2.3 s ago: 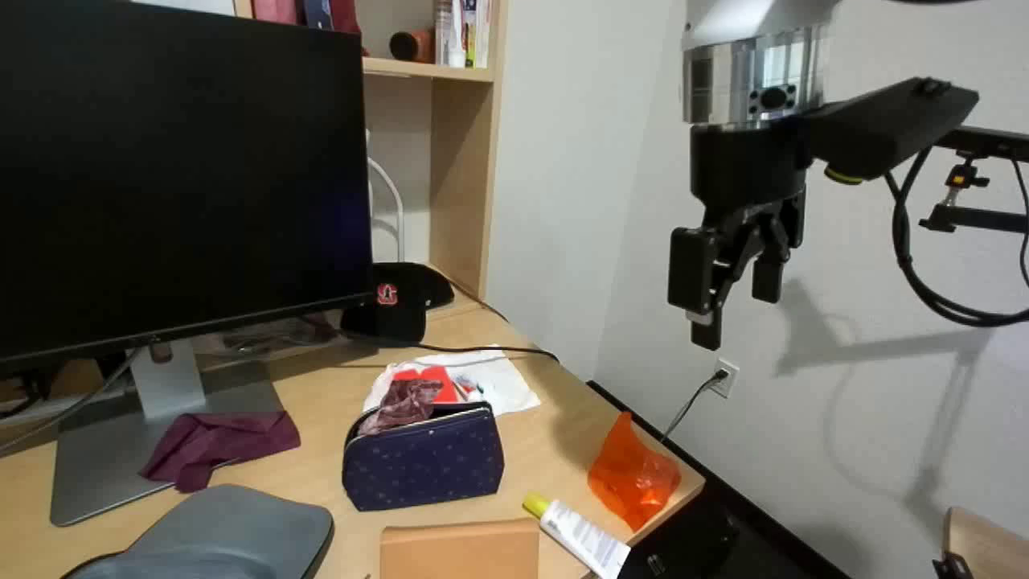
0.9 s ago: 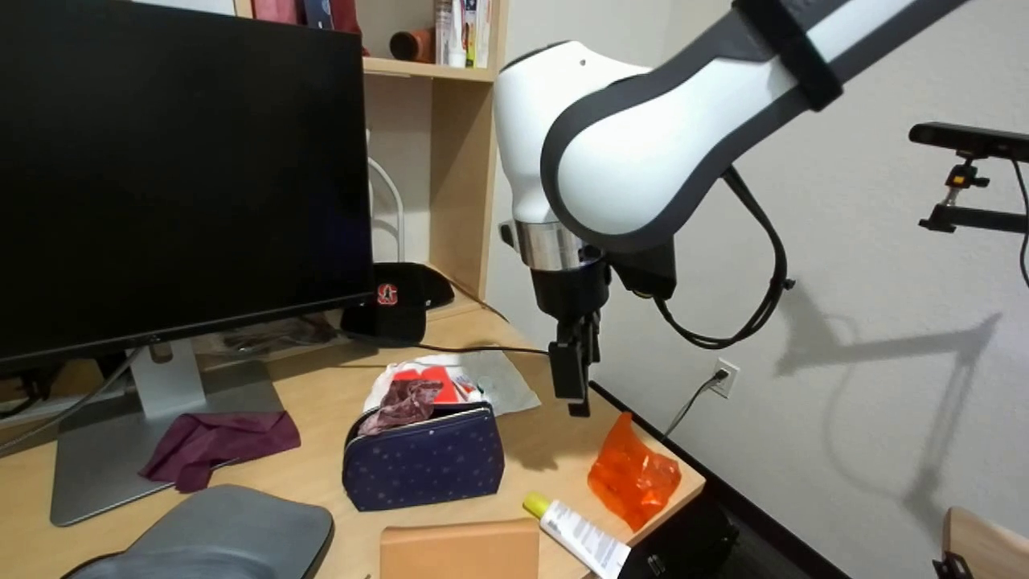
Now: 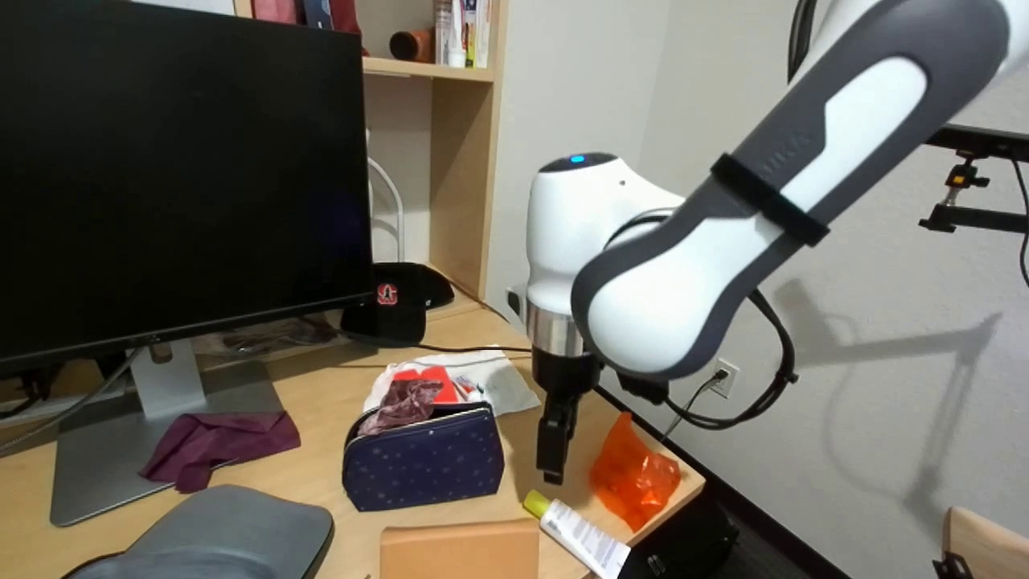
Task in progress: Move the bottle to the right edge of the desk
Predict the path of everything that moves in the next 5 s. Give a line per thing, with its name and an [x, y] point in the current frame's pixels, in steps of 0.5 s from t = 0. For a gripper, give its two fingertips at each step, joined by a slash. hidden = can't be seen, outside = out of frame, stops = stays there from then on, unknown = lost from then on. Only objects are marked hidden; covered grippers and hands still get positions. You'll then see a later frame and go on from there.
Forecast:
white tube bottle with yellow cap: [580, 536] [580, 536] [580, 536] [580, 536] [580, 536] [580, 536] [588, 539] [602, 534] [598, 449] [591, 411] [586, 408]
tan leather case: [460, 556] [458, 557] [423, 564] stops
gripper: [568, 424]/[554, 477] [553, 467]/[538, 523] [521, 474]/[502, 530] [518, 475]/[495, 527] [522, 476]/[497, 527] [528, 482]/[506, 515] [540, 500]/[531, 512] [553, 498]/[543, 510] [552, 418]/[542, 427] [546, 382]/[537, 389] [537, 391]/[528, 399]

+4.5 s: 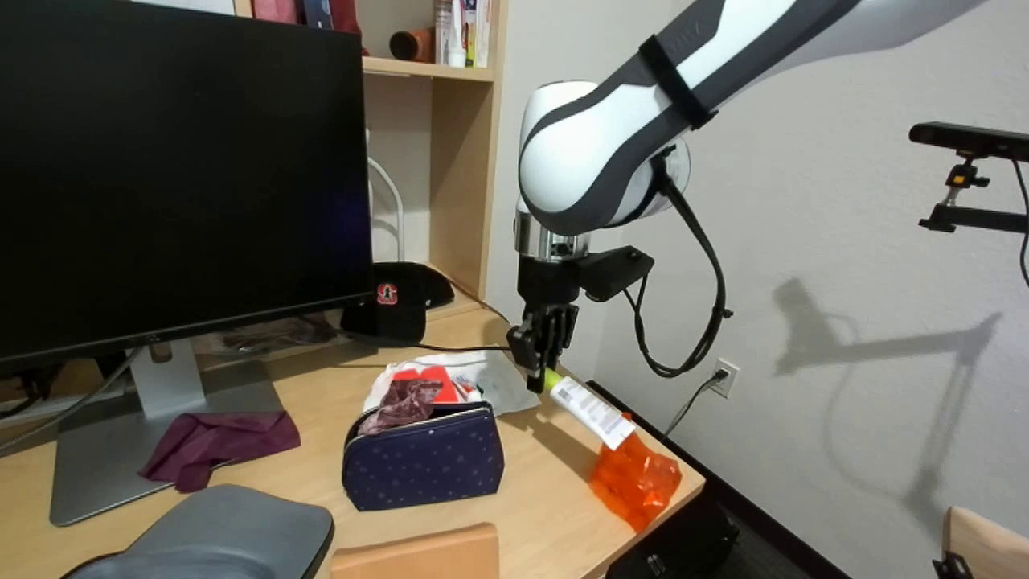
white tube bottle with yellow cap: [590, 409] [586, 408] [587, 398] [591, 384] [591, 382] [590, 380] [588, 389] [578, 400] stops
gripper: [546, 382]/[537, 390] [536, 391]/[526, 399] [550, 370]/[544, 380] [546, 366]/[542, 378] [553, 370]/[555, 381] [544, 377]/[548, 387] [550, 399]/[559, 407] [544, 417]/[557, 423] [535, 417]/[558, 430] [514, 383]/[545, 416] [564, 316]/[580, 349]

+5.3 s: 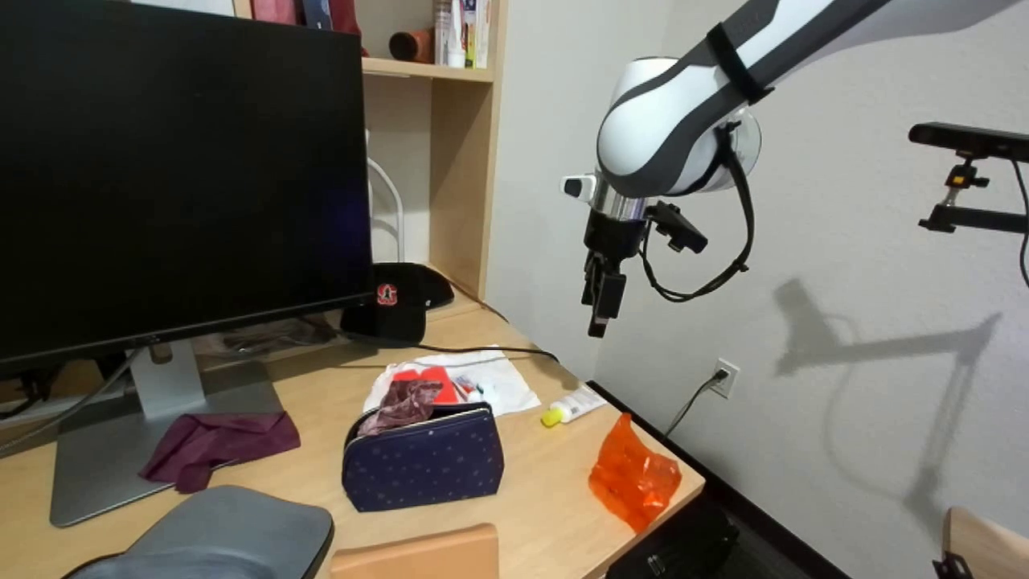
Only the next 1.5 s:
gripper: [588, 306]/[595, 335] [587, 328]/[572, 349] [580, 344]/[547, 358] [595, 344]/[562, 364]

